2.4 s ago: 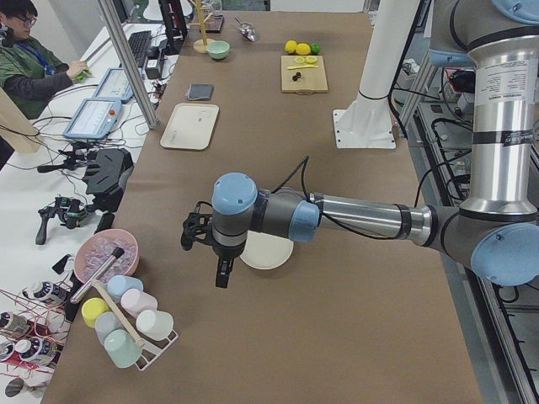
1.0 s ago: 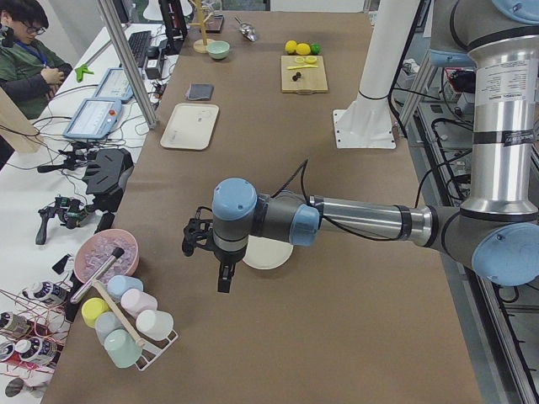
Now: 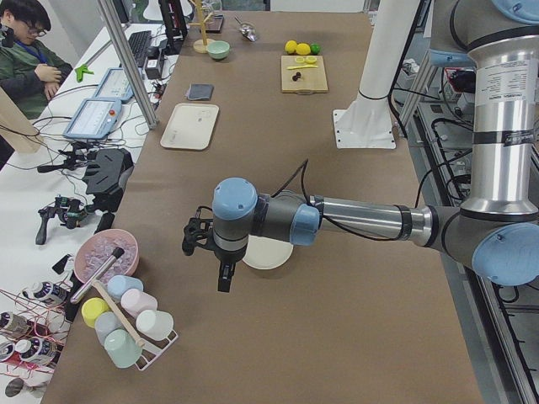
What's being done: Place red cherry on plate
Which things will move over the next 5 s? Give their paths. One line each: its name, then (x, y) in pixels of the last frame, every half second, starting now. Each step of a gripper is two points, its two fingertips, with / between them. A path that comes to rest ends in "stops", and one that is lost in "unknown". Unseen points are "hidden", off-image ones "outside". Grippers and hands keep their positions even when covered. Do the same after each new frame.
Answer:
robot's left gripper: (225, 287)/(231, 257) (225, 289)/(231, 258) (225, 288)/(231, 258) (222, 285)/(229, 255) (220, 282)/(229, 252) (228, 275)/(235, 245) (238, 283)/(244, 256) (249, 280)/(256, 255) (257, 275)/(264, 252) (261, 272)/(265, 259) (262, 271)/(265, 262)

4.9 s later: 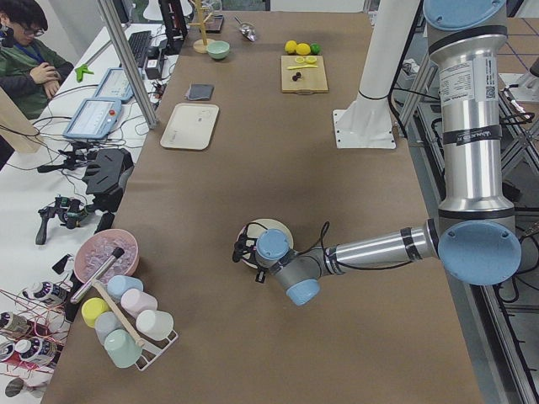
cream round plate: (265, 244) (264, 239) (264, 234) (258, 193) (252, 152) (249, 118) (264, 122) (273, 125) stops
robot's left gripper: (262, 272)/(265, 261) (264, 267)/(264, 266) (249, 249)/(249, 248) (229, 201)/(229, 200) (233, 155)/(233, 154) (259, 135)/(258, 134) (277, 140)/(277, 139) (271, 141)/(270, 136) (253, 135)/(250, 119) (239, 134)/(238, 116) (234, 134)/(235, 117)
robot's right gripper: (265, 5)/outside (265, 5)/outside (265, 5)/outside (264, 3)/outside (257, 7)/(257, 1) (253, 13)/(253, 8) (257, 22)/(257, 17) (261, 32)/(260, 27) (268, 44)/(267, 38) (282, 63)/(277, 56) (295, 81)/(289, 73)

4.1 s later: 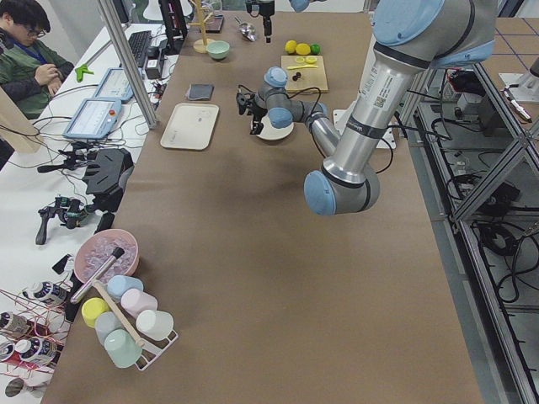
dark red cherry pair: (296, 77) (296, 77) (296, 77) (296, 77) (296, 77) (294, 75) (287, 75) (276, 86) (264, 97) (269, 108) (274, 120)
robot's left gripper: (248, 133)/(246, 116) (237, 134)/(237, 117) (234, 134)/(235, 117) (235, 134)/(235, 118) (235, 135)/(236, 118) (235, 135)/(236, 118) (233, 136)/(234, 119) (223, 138)/(224, 120) (210, 152)/(212, 135) (200, 160)/(203, 143) (198, 164)/(202, 147)
robot's right gripper: (272, 49)/(269, 43) (286, 69)/(281, 62) (298, 83)/(291, 75) (299, 85)/(293, 77) (298, 86)/(294, 79) (294, 84)/(293, 82) (286, 81)/(285, 78) (271, 88)/(270, 86) (262, 104)/(262, 101) (267, 126)/(266, 123) (273, 132)/(272, 129)

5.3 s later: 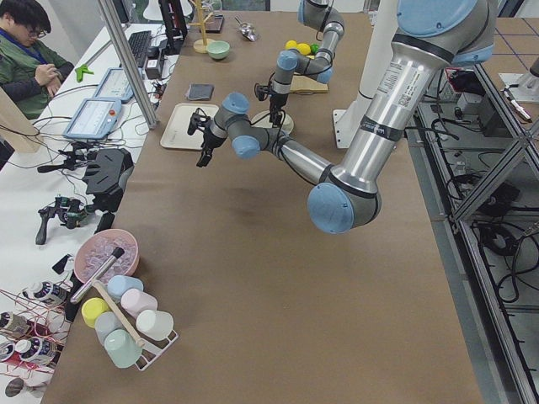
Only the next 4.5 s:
robot's left gripper: (199, 166)/(203, 149) (202, 180)/(207, 163) (182, 210)/(194, 190) (168, 243)/(183, 218) (187, 276)/(199, 245) (199, 288)/(209, 256) (202, 286)/(212, 255) (201, 282)/(212, 251) stops
robot's right gripper: (273, 131)/(271, 125) (261, 99)/(260, 89) (250, 59)/(248, 49) (255, 24)/(252, 16) (267, 3)/outside outside stops

